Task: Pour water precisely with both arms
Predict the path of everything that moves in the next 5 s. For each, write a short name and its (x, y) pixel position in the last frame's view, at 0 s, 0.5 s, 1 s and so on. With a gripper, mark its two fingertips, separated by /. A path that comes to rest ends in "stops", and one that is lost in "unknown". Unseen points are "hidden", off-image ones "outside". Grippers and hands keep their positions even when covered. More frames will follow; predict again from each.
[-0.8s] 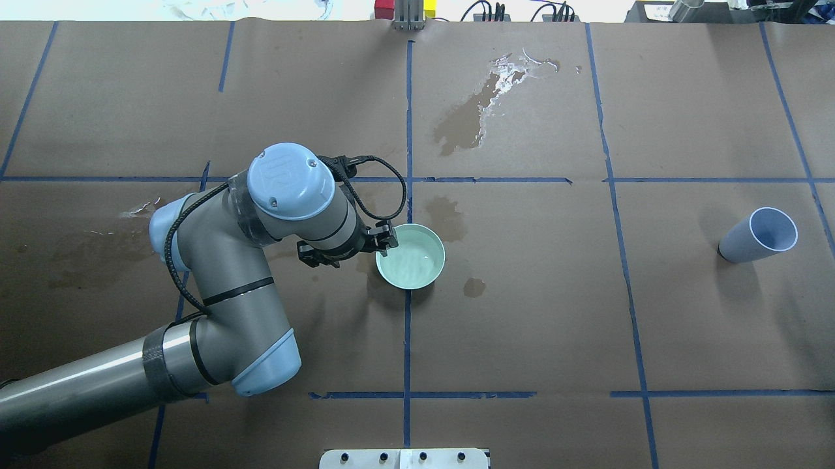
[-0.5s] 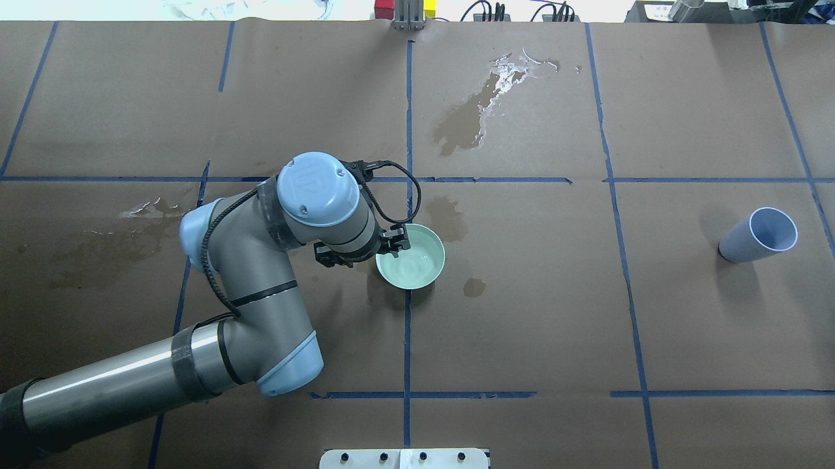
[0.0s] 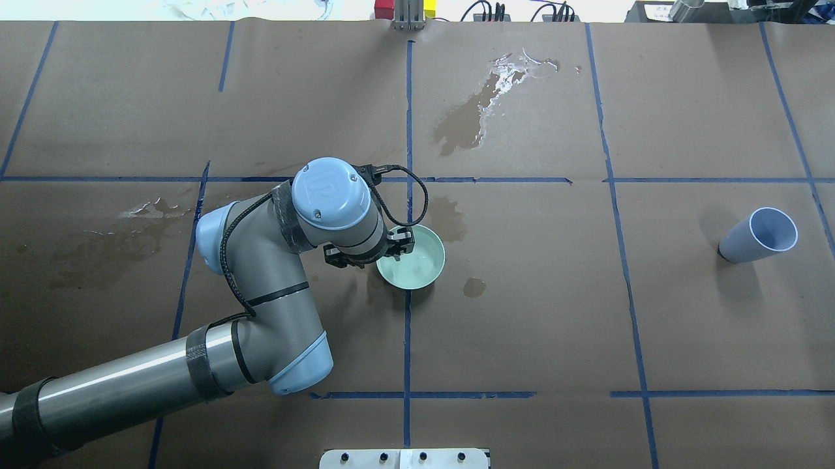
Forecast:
pale green bowl: (410, 257) (410, 257) (407, 254) (405, 252) (380, 245) (342, 235) (305, 226) (227, 220) (144, 221) (99, 225) (79, 224)
robot's left gripper: (361, 263)/(395, 255) (366, 269)/(389, 264) (375, 272)/(381, 271) (376, 265)/(377, 264) (352, 255)/(353, 255) (319, 247)/(321, 246) (277, 238)/(279, 238) (207, 230)/(208, 229) (121, 230)/(122, 230) (74, 233)/(76, 233) (55, 233)/(57, 232)

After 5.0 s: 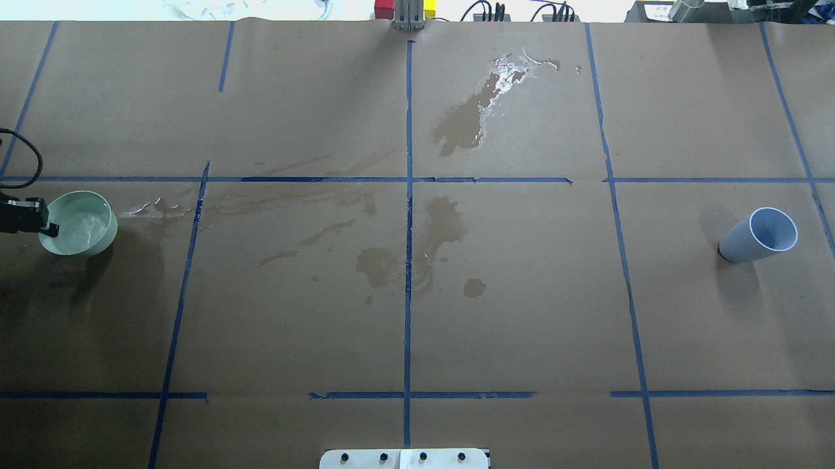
pale green bowl: (78, 224) (74, 229) (70, 234) stops
robot's left gripper: (55, 233)/(56, 233) (46, 241)/(47, 240) (41, 246)/(43, 245) (21, 242)/(49, 235) outside/(22, 201) outside outside outside outside outside outside

